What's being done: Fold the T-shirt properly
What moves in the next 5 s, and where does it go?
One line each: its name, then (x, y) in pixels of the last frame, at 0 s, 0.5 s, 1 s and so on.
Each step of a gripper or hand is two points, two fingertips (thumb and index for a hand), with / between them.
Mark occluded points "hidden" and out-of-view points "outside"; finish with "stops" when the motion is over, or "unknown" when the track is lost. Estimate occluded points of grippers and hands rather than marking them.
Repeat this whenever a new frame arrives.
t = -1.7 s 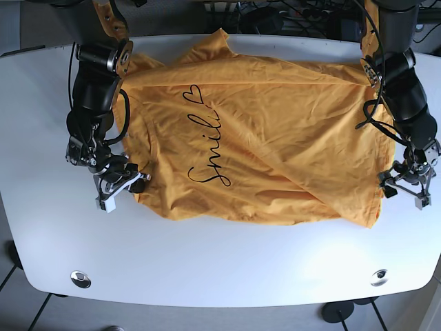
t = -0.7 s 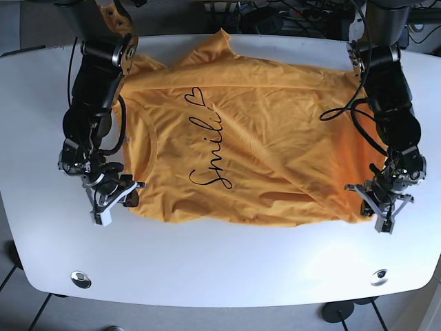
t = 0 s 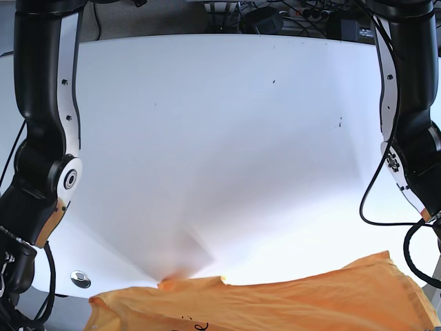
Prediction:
orange T-shirt with black lettering: (265, 314) (249, 239) (236, 177) (237, 166) (241, 160) (245, 153) (250, 146) (251, 140) (251, 135) stops
robot's left gripper: outside (389, 216)/(388, 216) (384, 136)/(383, 136) (425, 123)/(406, 123) (435, 135)/(415, 134) (424, 132)/(405, 131) (376, 128)/(368, 125) (407, 99)/(398, 98) (424, 146)/(402, 144) (424, 154)/(401, 152) (430, 186)/(410, 191)
robot's right gripper: outside (94, 194)/(93, 194) (99, 121)/(98, 121) (96, 104)/(95, 104) (105, 91)/(87, 92) (117, 88)/(97, 93) (125, 89)/(121, 90) (116, 68)/(112, 69) (119, 148)/(103, 151) (137, 197)/(121, 195) (160, 196)/(153, 195)

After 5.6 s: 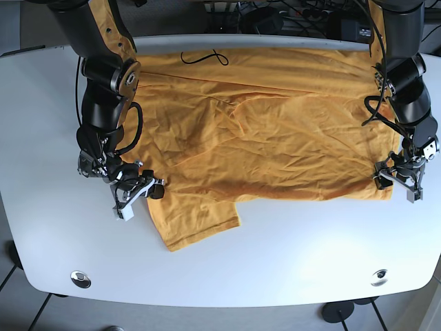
orange T-shirt with black lettering: (252, 132) (253, 134) (254, 131) (253, 114) (252, 105) (252, 104) (256, 103) stops
robot's left gripper: (401, 187)/(383, 192) (374, 199)/(373, 199) (387, 201)/(386, 201) (400, 148)/(399, 148) (415, 126)/(393, 123) (397, 140)/(374, 136) (398, 116)/(377, 113) (396, 115)/(375, 112) (394, 113)/(374, 112) (396, 115)/(376, 113) (393, 114)/(378, 112)
robot's right gripper: (158, 194)/(155, 193) (152, 197)/(150, 197) (124, 209)/(123, 209) (117, 138)/(115, 139) (122, 109)/(96, 114) (127, 151)/(102, 156) (166, 148)/(145, 152) (149, 154)/(147, 155) (132, 122)/(130, 122) (130, 129)/(105, 136) (149, 101)/(144, 103)

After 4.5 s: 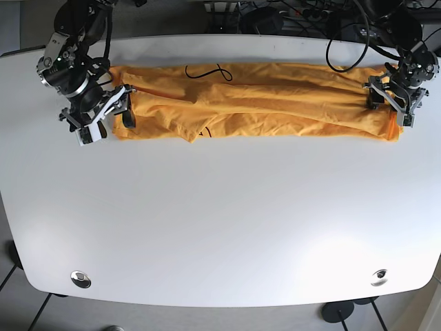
orange T-shirt with black lettering: (257, 101) (258, 101) (239, 140) (239, 140) (228, 138) (218, 137) (212, 136) (209, 136) (206, 136) stops
robot's left gripper: (396, 115)/(376, 113) (393, 114)/(378, 112) (369, 149)/(361, 149) (403, 154)/(382, 157) (384, 155)/(368, 160) (346, 161)/(343, 160) (260, 151)/(256, 150) (250, 165)/(231, 160) (243, 195)/(220, 183) (240, 142)/(237, 140) (230, 184)/(226, 182)
robot's right gripper: (130, 129)/(105, 136) (149, 101)/(144, 103) (117, 134)/(112, 134) (118, 134)/(113, 134) (123, 135)/(118, 135) (123, 134)/(118, 135) (123, 134)/(119, 135) (124, 134)/(119, 135) (126, 135)/(121, 136) (132, 135)/(127, 135) (132, 141)/(127, 142)

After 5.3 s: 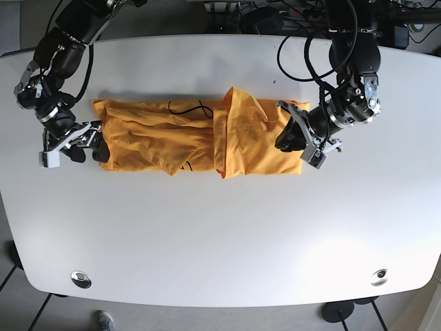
orange T-shirt with black lettering: (205, 137) (205, 137) (193, 138) (225, 146) (234, 148) (236, 149) (237, 150) (239, 153) (239, 154) (237, 160) (237, 161)
robot's left gripper: (284, 155)/(281, 153) (287, 145)/(284, 143) (276, 144)/(273, 143) (265, 141)/(263, 140) (266, 143)/(263, 142) (324, 164)/(321, 164) (336, 154)/(333, 153) (303, 149)/(300, 147) (253, 149)/(240, 141) (307, 164)/(294, 158) (295, 166)/(281, 159)
robot's right gripper: (106, 162)/(86, 161) (129, 143)/(112, 137) (119, 148)/(117, 148) (219, 158)/(216, 159) (264, 153)/(242, 163) (291, 155)/(263, 178) (270, 171)/(261, 177) (266, 189)/(260, 191) (209, 143)/(202, 144) (196, 136)/(190, 137) (196, 198)/(191, 199)

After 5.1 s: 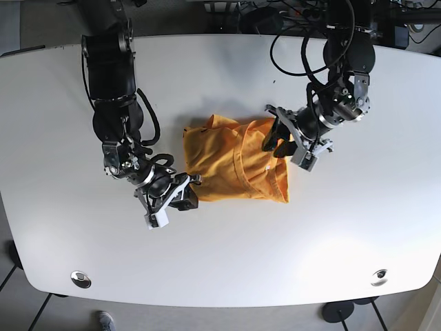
orange T-shirt with black lettering: (237, 161) (240, 168) (249, 168) (264, 156) (267, 160) (365, 141) (439, 126) stops
sage green T-shirt: hidden hidden hidden hidden hidden hidden hidden hidden hidden (197, 309) (216, 218)
robot's left gripper: (279, 161)/(270, 155) (283, 165)/(279, 163) (290, 210)/(279, 206) (290, 220)/(271, 214) (286, 176)/(255, 172) (403, 173)/(379, 162) outside (358, 213)/(338, 189) (305, 171)/(272, 153) (336, 96)/(301, 93) (337, 133)/(303, 131)
robot's right gripper: (193, 206)/(187, 206) (188, 190)/(182, 190) (200, 140)/(195, 141) (211, 133)/(206, 135) (175, 162)/(169, 162) (173, 167)/(167, 167) (173, 164)/(167, 165) (149, 164)/(143, 165) (135, 140)/(129, 141) (134, 97)/(130, 98) (131, 128)/(128, 129)

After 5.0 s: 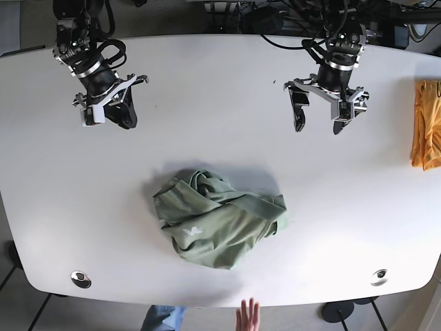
orange T-shirt with black lettering: (440, 125) (440, 125) (440, 125) (440, 125) (440, 125) (440, 125) (440, 125) (440, 125) (439, 127) (438, 155) (435, 220)
sage green T-shirt: (216, 218) (216, 218) (221, 217) (196, 166) (189, 153) (189, 153) (189, 153) (192, 153) (205, 184) (237, 238) (226, 238)
human hand: (258, 324)/(257, 303) outside outside outside outside outside outside outside outside (439, 198)/(436, 213) (438, 254)/(427, 263)
robot's left gripper: (337, 133)/(303, 131) (336, 141)/(302, 138) (337, 141)/(303, 138) (336, 138)/(303, 135) (359, 144)/(326, 141) (380, 139)/(348, 140) (377, 136)/(345, 137) (376, 138)/(345, 139) (349, 137)/(316, 129) (319, 149)/(286, 142) (320, 173)/(290, 171)
robot's right gripper: (131, 128)/(128, 129) (201, 172)/(177, 184) (211, 192)/(208, 195) (178, 127)/(174, 129) (209, 135)/(192, 148) (265, 137)/(246, 165) (258, 135)/(247, 158) (247, 133)/(245, 136) (227, 287)/(224, 290) outside outside

